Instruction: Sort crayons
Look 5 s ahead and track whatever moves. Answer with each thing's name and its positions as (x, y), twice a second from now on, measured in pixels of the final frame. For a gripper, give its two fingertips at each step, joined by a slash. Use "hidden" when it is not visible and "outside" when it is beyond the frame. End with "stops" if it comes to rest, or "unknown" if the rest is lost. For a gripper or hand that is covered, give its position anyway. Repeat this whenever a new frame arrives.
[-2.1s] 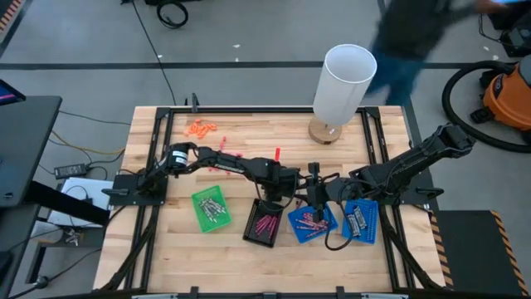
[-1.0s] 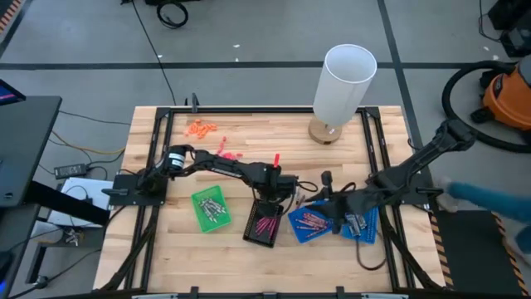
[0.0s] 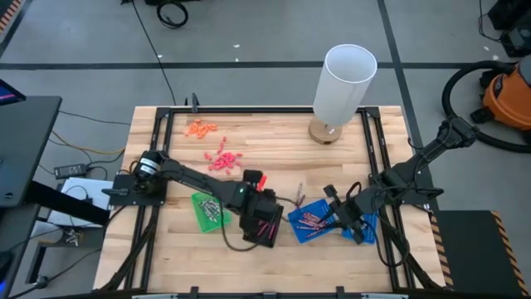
robot's left gripper: (258, 195)/(258, 195) (237, 199)/(237, 200) (228, 211)/(228, 211) (217, 207)/(217, 207) (216, 206)/(215, 206) (214, 207)/(213, 208) (215, 206)/(212, 209) (223, 205)/(219, 208) (242, 202)/(239, 205) (253, 207)/(251, 211) (251, 209)/(249, 213)
robot's right gripper: (321, 229)/(319, 225) (320, 229)/(318, 225) (320, 228)/(317, 224) (319, 228)/(317, 224) (319, 228)/(317, 224) (319, 228)/(317, 224) (319, 228)/(317, 224) (319, 228)/(317, 224) (314, 218)/(312, 214) (301, 200)/(300, 196) (300, 192)/(299, 189)

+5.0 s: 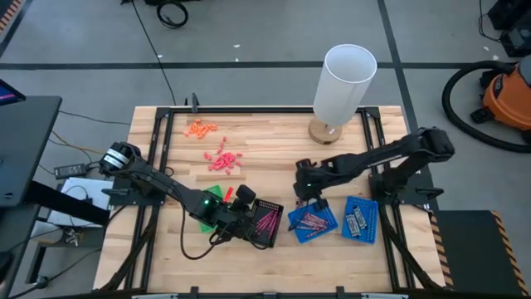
robot's right gripper: (300, 192)/(299, 189) (303, 192)/(299, 188) (302, 190)/(299, 187) (298, 189)/(297, 188) (296, 187)/(296, 187) (292, 184)/(292, 183) (302, 191)/(301, 190) (322, 206)/(322, 205) (343, 215)/(343, 214) (360, 217)/(361, 216) (361, 221)/(361, 221)

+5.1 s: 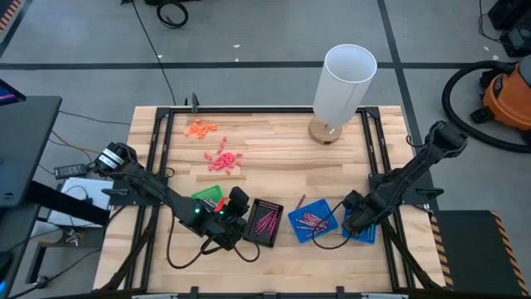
robot's left gripper: (249, 206)/(248, 209) (249, 205)/(247, 208) (249, 205)/(247, 208) (249, 203)/(248, 206) (249, 202)/(248, 205) (249, 202)/(247, 205) (248, 202)/(247, 205) (247, 202)/(246, 205) (247, 203)/(245, 206) (244, 204)/(242, 207) (236, 198)/(236, 202)
robot's right gripper: (360, 222)/(361, 221) (361, 227)/(364, 223) (349, 216)/(352, 211) (333, 203)/(335, 198) (315, 197)/(315, 191) (303, 200)/(299, 195) (303, 205)/(299, 202) (301, 204)/(299, 203) (300, 201)/(299, 201) (292, 193)/(291, 193) (276, 205)/(276, 204)

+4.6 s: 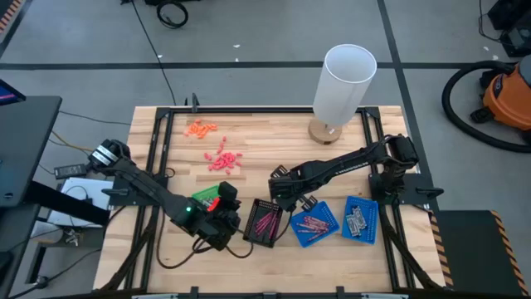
robot's left gripper: (241, 202)/(240, 205) (236, 198)/(235, 202) (236, 198)/(235, 202) (237, 198)/(236, 202) (236, 200)/(235, 203) (231, 195)/(231, 198) (227, 187)/(227, 188) (215, 165)/(215, 167) (212, 159)/(212, 161) stops
robot's right gripper: (289, 193)/(288, 193) (274, 211)/(273, 210) (266, 227)/(265, 226) (267, 224)/(266, 222) (268, 222)/(264, 217) (277, 197)/(274, 191) (307, 166)/(307, 159) (333, 149)/(335, 143) (340, 144)/(342, 138) (342, 143)/(345, 138) (345, 140)/(347, 136)

